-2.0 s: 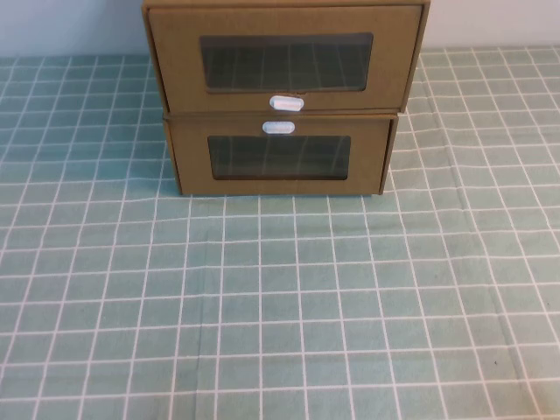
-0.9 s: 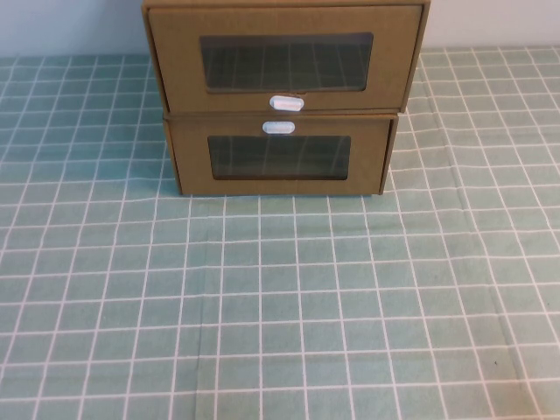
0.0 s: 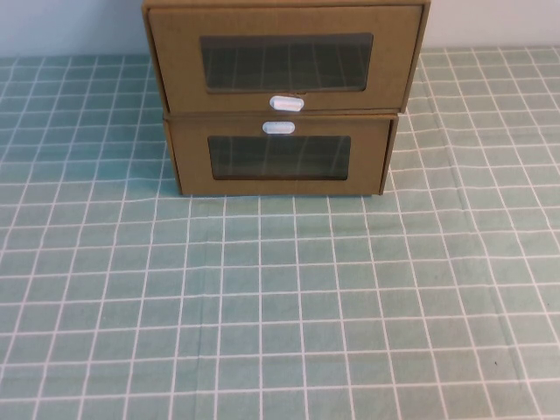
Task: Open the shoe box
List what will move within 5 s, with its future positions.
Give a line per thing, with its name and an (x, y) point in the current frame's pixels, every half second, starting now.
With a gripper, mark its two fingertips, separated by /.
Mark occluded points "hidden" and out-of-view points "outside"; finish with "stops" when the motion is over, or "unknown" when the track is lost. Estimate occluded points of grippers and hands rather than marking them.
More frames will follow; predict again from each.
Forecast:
brown cardboard shoe box drawer: (285, 60) (285, 60) (285, 60) (285, 60) (286, 63) (289, 73) (289, 73) (289, 72) (288, 71) (288, 70) (286, 80)
right gripper: outside outside outside outside (355, 113)/(342, 167) (303, 105)/(294, 141) (297, 105)/(291, 134) (291, 105)/(287, 127) (288, 106)/(286, 122) (287, 107)/(285, 118) (283, 122)/(281, 132)

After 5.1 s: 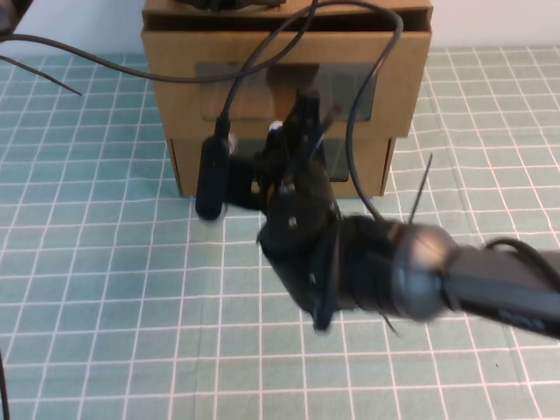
brown cardboard shoe box drawer: (286, 82) (287, 120) (290, 134) (287, 139) stops
right gripper: (282, 126)/(280, 136) (281, 209)/(279, 219) (287, 234)/(281, 255) (293, 219)/(273, 284) outside outside outside outside outside outside outside

